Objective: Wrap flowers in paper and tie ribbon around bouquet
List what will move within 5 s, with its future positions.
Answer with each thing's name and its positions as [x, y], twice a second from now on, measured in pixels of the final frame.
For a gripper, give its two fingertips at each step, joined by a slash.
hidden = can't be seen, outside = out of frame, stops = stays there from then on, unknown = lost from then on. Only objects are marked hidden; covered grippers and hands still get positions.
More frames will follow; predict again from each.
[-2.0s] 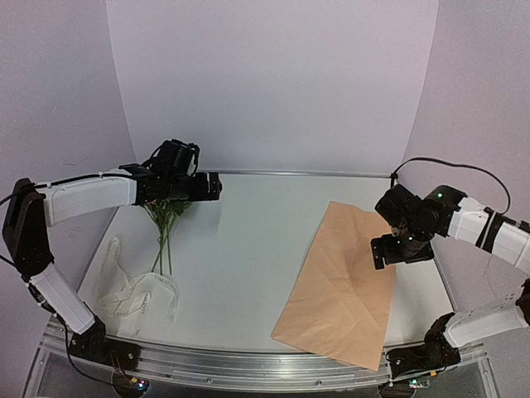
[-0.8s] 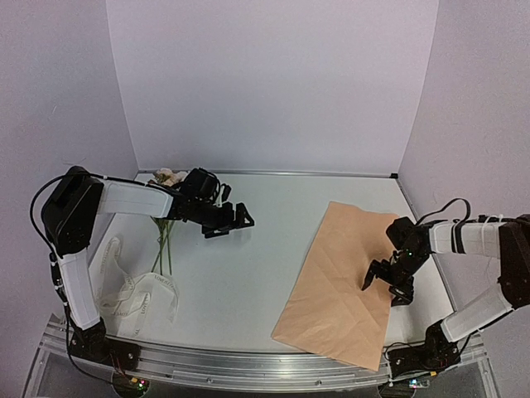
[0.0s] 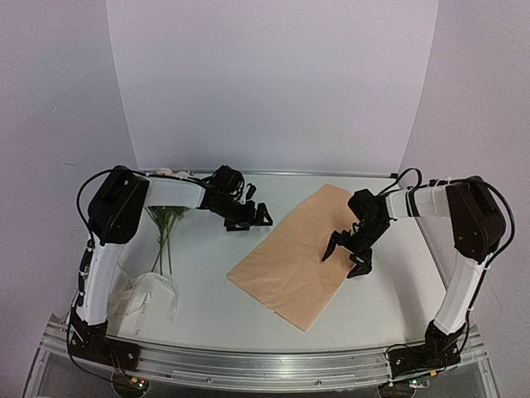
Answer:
peach and beige wrapping paper: [301, 257] [302, 257] [289, 257] [276, 256] [259, 248] [244, 247] [271, 270] [286, 274] [292, 275] [289, 274] [284, 271]
left gripper: [272, 223]/[248, 229] [297, 228]/[281, 229] [284, 227]/[275, 228] [271, 225]/[266, 227] [257, 214]/[253, 215] [248, 204]/[243, 206] [248, 222]/[235, 224] [241, 257]/[223, 262] [251, 277]/[232, 284] [256, 274]/[246, 278] [250, 265]/[247, 268]
right gripper: [322, 260]/[347, 278] [322, 262]/[348, 278] [310, 261]/[338, 274] [297, 259]/[326, 269] [281, 252]/[309, 263] [268, 240]/[296, 253] [260, 239]/[288, 251] [298, 271]/[328, 276] [319, 297]/[349, 298] [313, 290]/[340, 294] [305, 285]/[334, 290]

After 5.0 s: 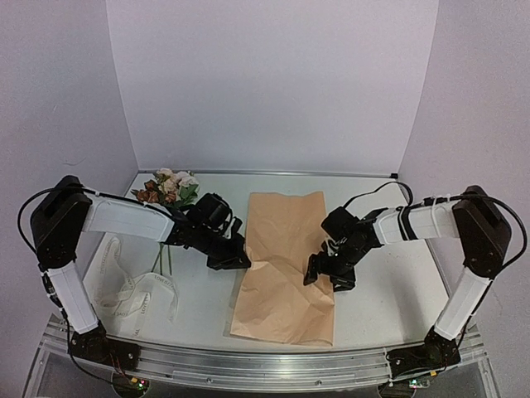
peach and beige wrapping paper: [284, 270] [237, 256] [227, 255] [248, 254] [265, 258] [265, 257] [265, 257] [270, 255] [279, 257] [283, 260] [284, 260]
left gripper: [250, 265]/[247, 267] [254, 209]/[251, 213] [283, 205]/[280, 207] [328, 229]/[325, 231] [340, 248]/[322, 249] [215, 205]/[188, 217] [201, 227]/[176, 238] [205, 225]/[186, 233] [216, 211]/[203, 216] [219, 203]/[200, 213] [212, 221]/[185, 237]
right gripper: [305, 284]/[334, 290] [267, 260]/[294, 274] [308, 239]/[335, 256] [350, 243]/[380, 254] [356, 255]/[386, 266] [340, 239]/[366, 255] [337, 250]/[362, 266] [342, 261]/[364, 277] [345, 277]/[364, 291] [347, 289]/[371, 300] [351, 289]/[382, 297]

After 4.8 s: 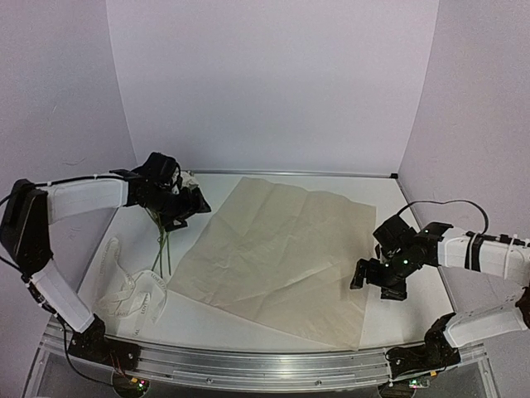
peach and beige wrapping paper: [283, 260] [286, 259] [288, 258] [288, 256] [287, 253] [286, 250] stops
left gripper: [210, 211]/[185, 226] [213, 238]/[187, 254] [217, 265]/[189, 282] [208, 261]/[181, 279] [192, 236]/[166, 254] [176, 212]/[151, 230] [175, 214]/[152, 226] [178, 221]/[154, 228] [175, 220]/[150, 228] [174, 227]/[153, 233] [170, 223]/[163, 225]
right gripper: [351, 289]/[382, 298] [351, 290]/[382, 296] [350, 291]/[382, 294] [346, 285]/[376, 289] [339, 274]/[368, 280] [333, 264]/[359, 272] [329, 262]/[354, 270] [326, 262]/[351, 271] [326, 264]/[351, 272] [326, 265]/[351, 273] [325, 274]/[349, 281]

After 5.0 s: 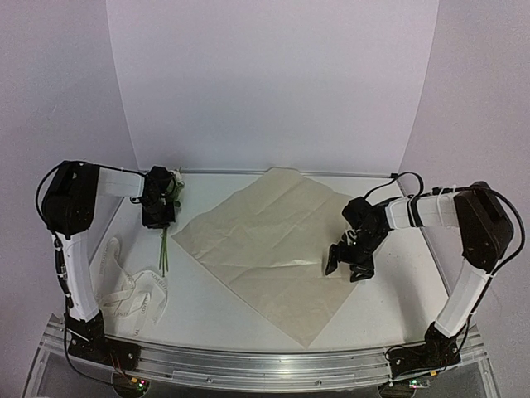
peach and beige wrapping paper: [286, 250] [277, 245] [276, 246] [275, 246] [275, 246] [275, 246] [275, 246] [275, 246] [276, 249] [276, 251] [276, 253]
bunch of flowers: [166, 204] [179, 172] [235, 174] [280, 179] [288, 188] [287, 192] [287, 192] [287, 192] [285, 193] [283, 195] [281, 197]
left gripper: [169, 225]/[162, 227] [180, 192]/[174, 193] [237, 195]/[231, 198] [282, 201]/[276, 204] [291, 209]/[280, 214] [286, 214]/[264, 222] [218, 225]/[192, 242] [205, 240]/[185, 258] [202, 257]/[191, 265] [200, 266]/[194, 269] [199, 269]/[193, 272]
right gripper: [325, 274]/[350, 281] [312, 274]/[337, 279] [329, 268]/[355, 276] [342, 265]/[370, 275] [345, 270]/[373, 279] [344, 268]/[373, 277] [334, 258]/[361, 267] [328, 256]/[354, 265] [328, 257]/[354, 265] [320, 257]/[342, 263] [306, 255]/[322, 259]

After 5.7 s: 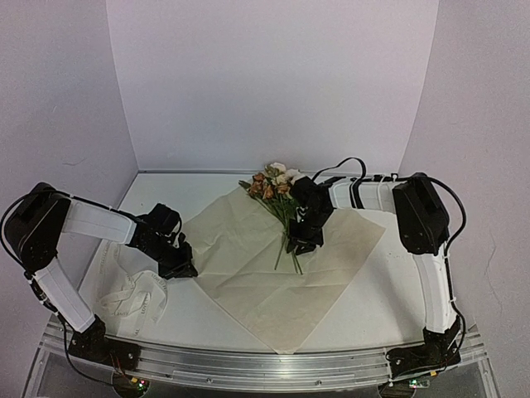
bunch of flowers: [279, 199] [278, 199] [278, 199] [278, 199] [278, 199] [278, 199] [278, 198] [278, 197] [278, 198] [279, 208] [279, 210]
left gripper: [197, 274]/[193, 276] [197, 274]/[193, 276] [205, 264]/[188, 273] [216, 276]/[198, 289] [213, 280]/[205, 286] [210, 278]/[206, 281] [207, 271]/[204, 274] [205, 265]/[201, 269] [203, 266]/[198, 271] [190, 260]/[179, 272] [202, 251]/[191, 262]
right gripper: [287, 252]/[296, 255] [278, 251]/[290, 254] [281, 250]/[300, 254] [296, 256]/[317, 257] [304, 277]/[318, 278] [306, 289]/[315, 302] [305, 295]/[307, 329] [300, 301]/[298, 351] [291, 313]/[290, 343] [294, 334]/[294, 345] [286, 301]/[289, 308]

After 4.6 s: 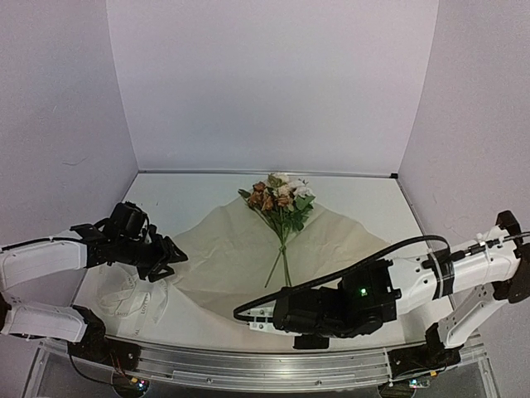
peach and beige wrapping paper: [275, 265] [273, 259] [271, 253] stops
left gripper: [187, 259]/[174, 273] [206, 250]/[195, 259] [225, 240]/[216, 245] [237, 246]/[231, 248] [240, 259]/[236, 262] [260, 272]/[256, 275] [274, 285]/[270, 288] [276, 285]/[272, 288] [279, 284]/[275, 287] [283, 283]/[279, 285] [291, 278]/[287, 280]
right gripper: [296, 338]/[296, 346] [284, 291]/[287, 298] [272, 245]/[278, 251] [267, 232]/[276, 238] [267, 232]/[277, 239] [307, 241]/[319, 238] [345, 283]/[374, 281] [343, 285]/[367, 295] [342, 277]/[354, 287] [350, 282]/[353, 285] [351, 280]/[354, 284]

